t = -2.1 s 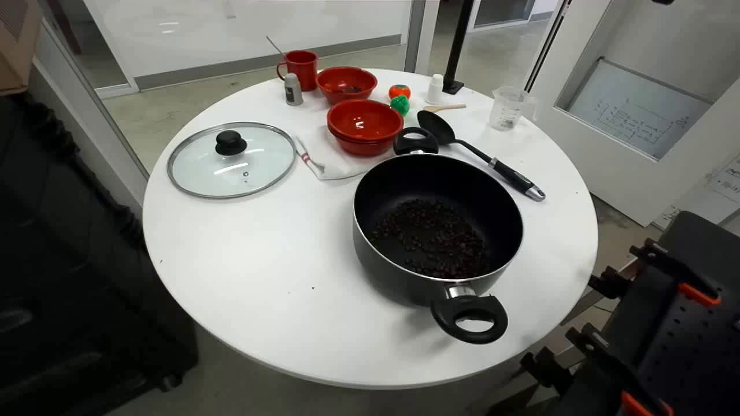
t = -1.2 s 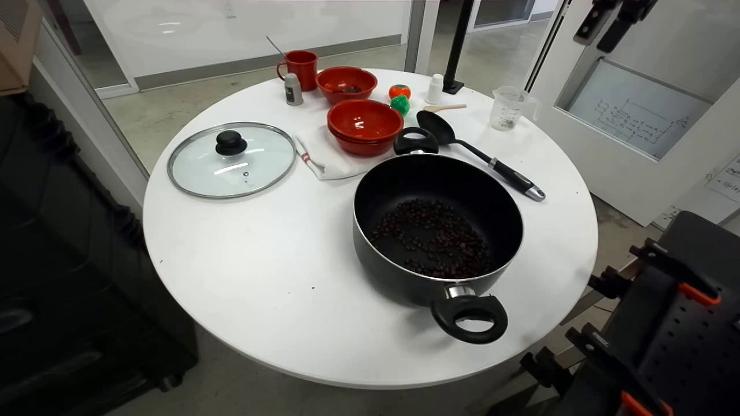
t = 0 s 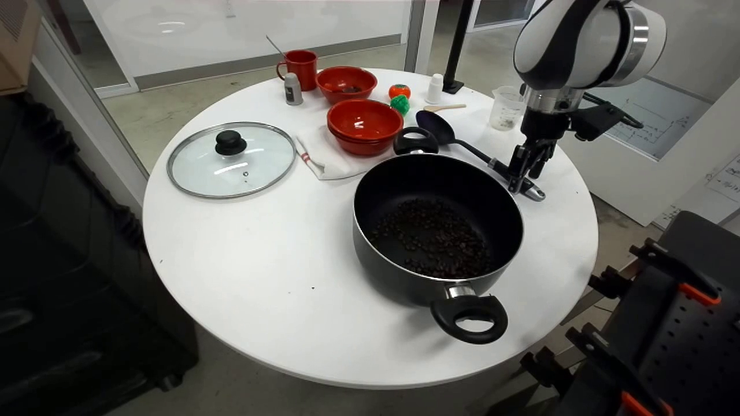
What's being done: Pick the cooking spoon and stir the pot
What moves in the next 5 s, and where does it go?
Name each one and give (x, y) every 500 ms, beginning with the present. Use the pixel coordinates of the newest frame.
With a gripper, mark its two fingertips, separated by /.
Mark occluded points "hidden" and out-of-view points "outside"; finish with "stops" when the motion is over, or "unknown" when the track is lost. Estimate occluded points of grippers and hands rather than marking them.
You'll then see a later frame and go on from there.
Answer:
black cooking spoon: (480, 154) (480, 154) (480, 154) (480, 154) (478, 153) (475, 151) (478, 107) (486, 94) (505, 108) (532, 125) (555, 181)
robot gripper: (512, 191)/(533, 177) (510, 190)/(530, 175) (511, 193)/(529, 177) (518, 200)/(532, 182) (523, 200)/(533, 185) (525, 193)/(531, 185) (533, 147)/(539, 139) (554, 128)/(560, 119) (596, 134)/(598, 123) (652, 144)/(650, 130) (689, 189)/(682, 174)

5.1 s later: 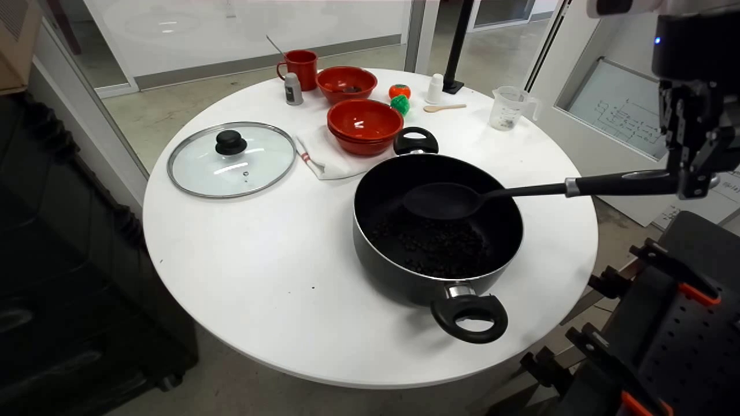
black cooking spoon: (558, 188) (559, 213) (545, 207) (536, 191) (538, 190) (549, 215) (578, 220) (593, 222) (594, 227) (572, 229) (545, 222)
robot gripper: (694, 195)/(686, 180) (677, 226)/(670, 210) (649, 229)/(645, 212) (635, 215)/(632, 197) (638, 216)/(635, 197) (652, 241)/(649, 222) (689, 253)/(684, 233) (710, 253)/(703, 231) (713, 255)/(706, 232) (682, 260)/(677, 236) (636, 252)/(634, 230)

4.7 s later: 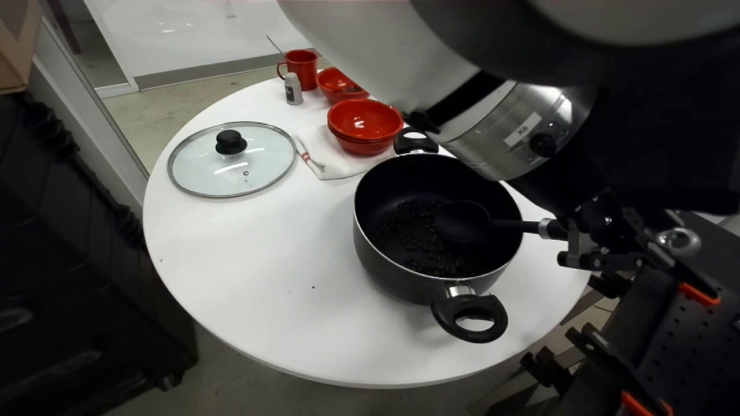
black cooking spoon: (562, 229) (536, 219) (534, 236) (534, 254) (541, 270) (595, 261) (579, 241) (556, 230) (538, 237) (547, 243) (556, 250)
robot gripper: (666, 261)/(663, 237) (622, 248)/(619, 226) (628, 269)/(626, 246) (639, 292)/(635, 268) (661, 307)/(657, 282) (724, 296)/(718, 268) (692, 272)/(687, 245) (650, 257)/(646, 232) (632, 268)/(630, 243) (648, 276)/(646, 250) (664, 284)/(662, 258)

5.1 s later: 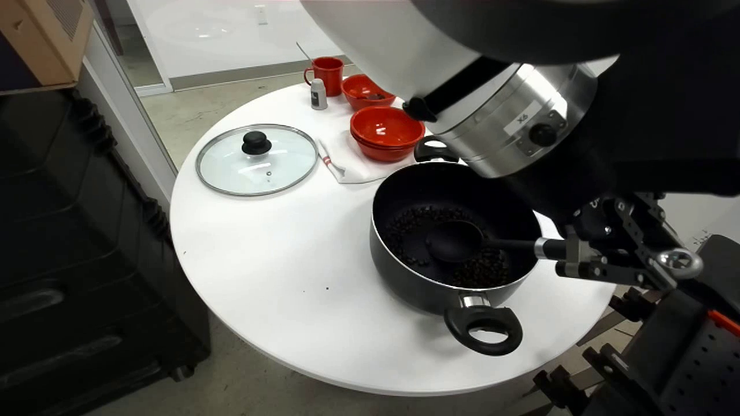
black cooking spoon: (560, 250) (554, 229) (524, 220) (537, 239) (566, 249) (573, 244) (560, 234) (547, 228) (529, 244) (511, 259) (571, 286)
robot gripper: (667, 284)/(665, 258) (651, 257)/(649, 232) (613, 250)/(612, 225) (631, 273)/(630, 247) (669, 284)/(666, 256) (675, 279)/(671, 251) (654, 268)/(652, 242) (634, 263)/(633, 239) (621, 284)/(620, 258) (607, 305)/(607, 278) (696, 331)/(693, 300)

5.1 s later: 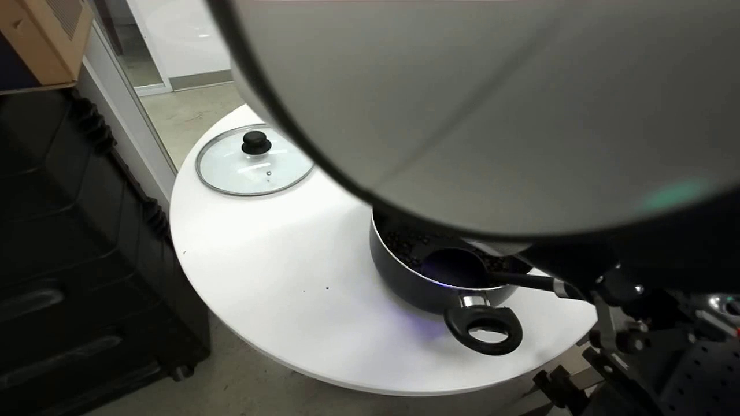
black cooking spoon: (582, 290) (613, 270) (604, 237) (562, 223) (526, 233) (528, 253) (565, 274) (590, 271) (583, 234) (534, 212) (515, 232)
robot gripper: (711, 335)/(708, 303) (739, 309)/(734, 279) (715, 269)/(708, 241) (652, 251)/(648, 227) (611, 268)/(610, 242) (625, 293)/(623, 265) (682, 319)/(678, 289) (712, 317)/(707, 286) (683, 267)/(678, 241) (613, 238)/(611, 214) (597, 267)/(597, 242)

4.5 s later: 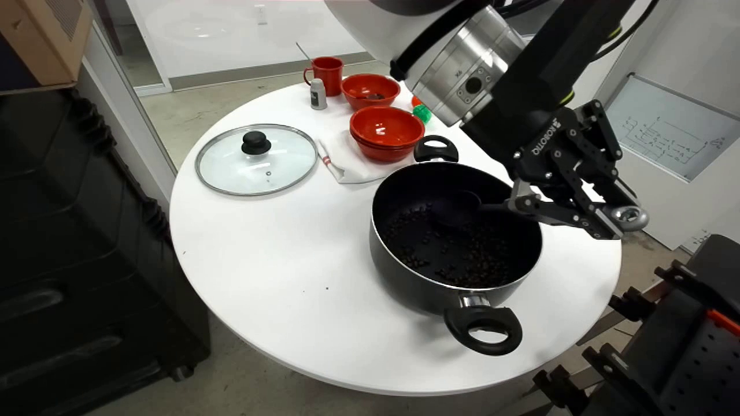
black cooking spoon: (535, 210) (516, 230) (497, 250) (508, 246) (523, 238) (535, 232) (520, 246) (539, 274) (565, 270) (553, 240) (530, 224)
robot gripper: (614, 236)/(612, 213) (598, 265)/(598, 240) (583, 294)/(583, 267) (596, 290)/(596, 263) (614, 280)/(613, 253) (629, 273)/(628, 246) (615, 291)/(615, 264) (649, 325)/(649, 295) (678, 321)/(676, 291) (647, 284)/(646, 258) (609, 260)/(609, 235)

